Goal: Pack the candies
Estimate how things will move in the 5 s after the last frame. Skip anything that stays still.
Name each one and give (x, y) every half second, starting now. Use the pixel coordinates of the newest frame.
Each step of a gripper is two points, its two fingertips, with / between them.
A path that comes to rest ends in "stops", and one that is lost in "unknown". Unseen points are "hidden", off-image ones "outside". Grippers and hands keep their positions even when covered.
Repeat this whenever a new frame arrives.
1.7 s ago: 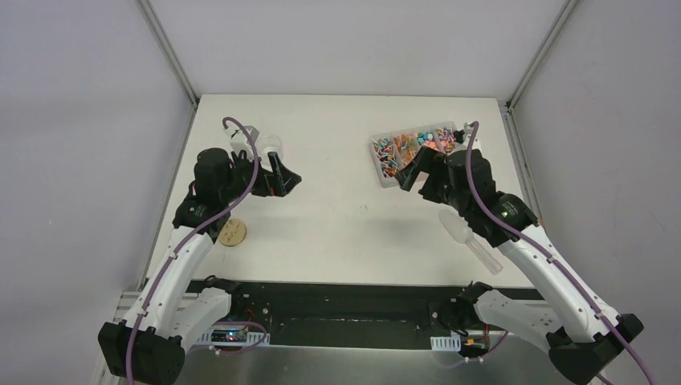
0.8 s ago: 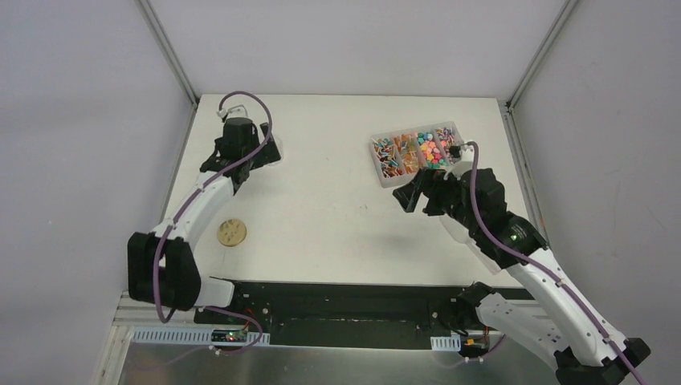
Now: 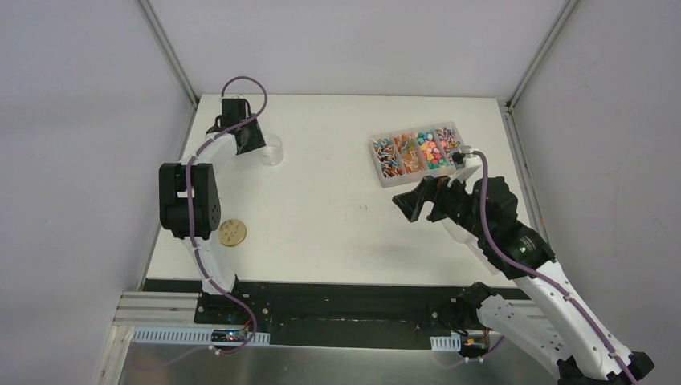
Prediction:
clear plastic jar: (270, 150) (289, 156) (307, 162) (331, 176) (342, 186) stops
translucent plastic scoop: (468, 238) (468, 238) (468, 238) (468, 238) (468, 238) (468, 238) (468, 238) (468, 238) (468, 238) (452, 239) (431, 242)
robot's left gripper: (251, 146)/(262, 142) (261, 147)/(263, 147) (292, 155)/(294, 155) (320, 168)/(321, 168) (332, 177)/(335, 177) (326, 177)/(342, 179) (295, 144)/(327, 151) (268, 175)/(301, 184) stops
robot's right gripper: (394, 197)/(419, 191) (394, 197)/(420, 191) (398, 198)/(424, 195) (401, 199)/(428, 199) (401, 202)/(428, 203) (405, 201)/(431, 204) (414, 192)/(444, 201) (452, 190)/(475, 213) (466, 204)/(487, 228) (443, 212)/(463, 230) (407, 219)/(429, 227)

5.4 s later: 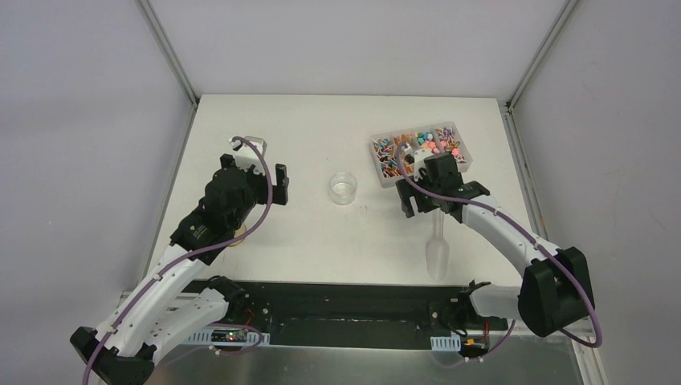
translucent plastic scoop: (437, 249) (445, 245) (448, 245) (444, 247) (431, 245) (408, 229) (383, 207) (368, 179) (342, 170) (341, 174) (340, 178)
robot's left gripper: (253, 170)/(288, 177) (249, 170)/(284, 176) (249, 170)/(284, 176) (241, 170)/(278, 174) (243, 170)/(278, 174) (276, 175)/(303, 179) (302, 185)/(314, 178) (316, 196)/(317, 180) (329, 193)/(328, 176) (326, 181)/(326, 178) (320, 168)/(320, 167)
robot's right gripper: (404, 207)/(426, 197) (413, 203)/(434, 195) (401, 220)/(419, 210) (404, 223)/(411, 218) (399, 212)/(403, 208) (388, 190)/(393, 185) (396, 183)/(399, 178) (380, 157)/(385, 151) (351, 153)/(356, 147) (352, 169)/(356, 162) (358, 207)/(364, 193)

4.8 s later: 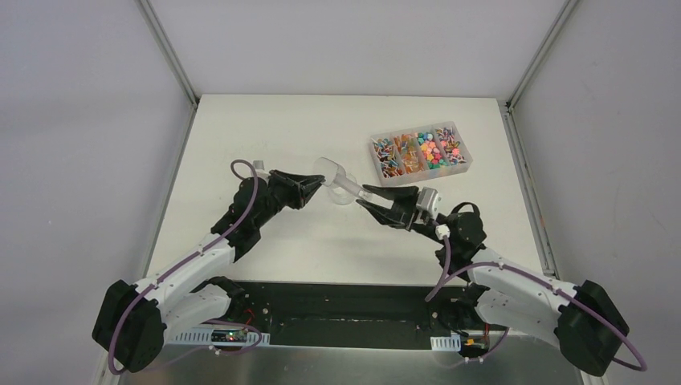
translucent plastic scoop: (343, 180) (335, 173) (323, 175) (321, 180) (317, 186) (321, 182) (356, 164) (399, 152) (433, 149) (448, 148) (446, 149)
robot's left gripper: (323, 176)/(323, 176) (317, 165)/(318, 164) (304, 174)/(304, 173) (301, 184)/(302, 183) (301, 189)/(301, 188) (290, 198)/(298, 173) (266, 200)/(287, 177) (276, 184)/(307, 185) (278, 174)/(308, 187) (271, 169)/(302, 180) (270, 169)/(301, 180)
robot's right gripper: (357, 197)/(362, 186) (362, 214)/(371, 196) (361, 190)/(374, 169) (334, 208)/(342, 186) (333, 197)/(335, 191) (334, 195)/(338, 188) (362, 182)/(368, 177) (415, 163)/(422, 161) (442, 153)/(448, 151) (451, 151)/(458, 149) (448, 154)/(454, 153)

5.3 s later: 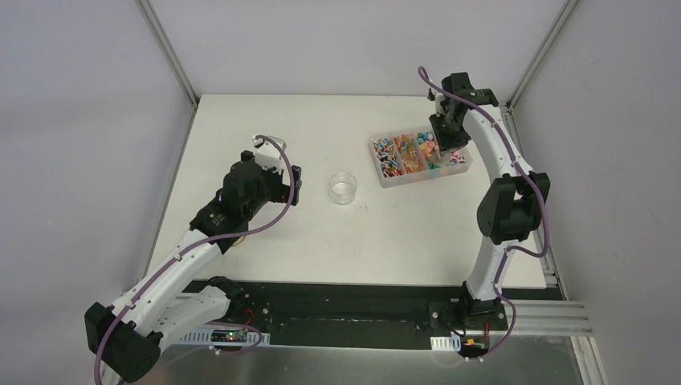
translucent plastic scoop: (445, 149) (445, 152) (445, 155) (443, 159) (441, 160) (438, 152) (436, 140) (412, 148) (376, 178) (368, 180) (360, 181)
robot's left gripper: (269, 169)/(301, 180) (268, 169)/(299, 179) (267, 168)/(299, 178) (266, 167)/(298, 177) (265, 167)/(297, 177) (263, 167)/(296, 177) (260, 166)/(292, 175) (256, 165)/(289, 173) (252, 165)/(285, 173) (242, 164)/(276, 169) (238, 164)/(273, 168)
robot's right gripper: (444, 154)/(450, 152) (440, 158)/(446, 157) (440, 165)/(446, 164) (441, 169)/(447, 168) (439, 176)/(445, 175) (444, 167)/(451, 166) (448, 160)/(455, 157) (430, 168)/(435, 164) (401, 189)/(404, 182) (393, 188)/(395, 182) (392, 185)/(394, 178)

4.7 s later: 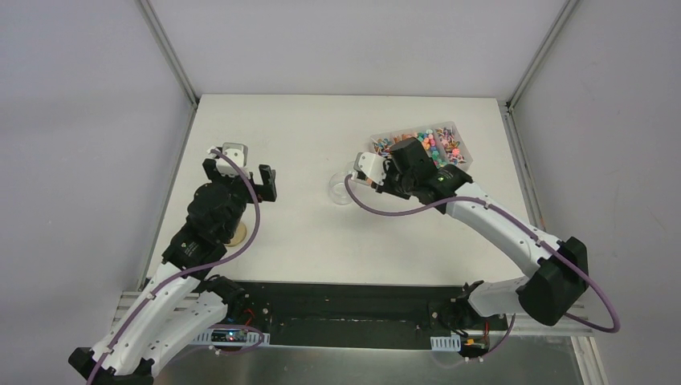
translucent plastic scoop: (365, 179) (357, 183) (356, 182) (355, 181) (355, 180) (391, 140) (439, 150) (443, 152) (439, 153) stops
robot's right gripper: (392, 185)/(394, 178) (391, 185)/(393, 178) (390, 185)/(392, 178) (391, 188)/(392, 181) (391, 185)/(393, 178) (418, 162)/(422, 156) (453, 163)/(459, 159) (455, 168)/(461, 164) (444, 164)/(449, 160) (442, 164)/(448, 160) (442, 169)/(447, 166)

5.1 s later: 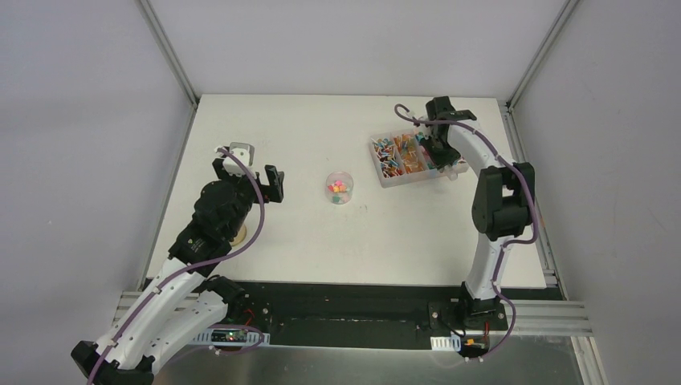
translucent plastic scoop: (439, 157) (440, 156) (439, 155) (439, 154) (439, 154) (437, 155) (416, 159) (387, 172) (367, 181) (362, 183) (359, 185)
robot's right gripper: (442, 170)/(447, 167) (444, 170)/(449, 167) (447, 175)/(453, 171) (450, 177)/(456, 174) (451, 178)/(457, 175) (447, 179)/(453, 177) (431, 179)/(437, 175) (411, 185)/(414, 179) (402, 191)/(403, 184) (396, 187)/(397, 180) (395, 187)/(395, 180)

